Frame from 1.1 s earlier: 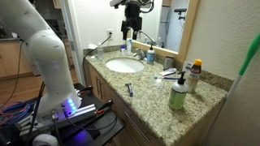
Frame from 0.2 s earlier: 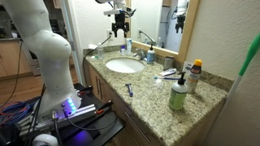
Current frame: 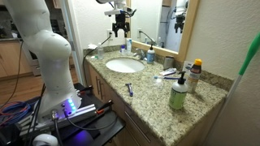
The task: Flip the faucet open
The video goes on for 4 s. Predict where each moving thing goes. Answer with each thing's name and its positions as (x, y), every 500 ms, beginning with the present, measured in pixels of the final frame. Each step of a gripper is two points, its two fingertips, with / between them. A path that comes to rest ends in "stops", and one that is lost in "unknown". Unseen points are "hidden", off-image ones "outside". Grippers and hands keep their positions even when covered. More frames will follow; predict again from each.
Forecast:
black robot gripper: (117, 37)/(126, 37) (119, 39)/(127, 40) (124, 39)/(131, 41) (129, 43)/(135, 44) (134, 46)/(139, 47) (136, 48)/(140, 50) (135, 50)/(139, 52) (136, 50)/(139, 51) (140, 47)/(142, 47)

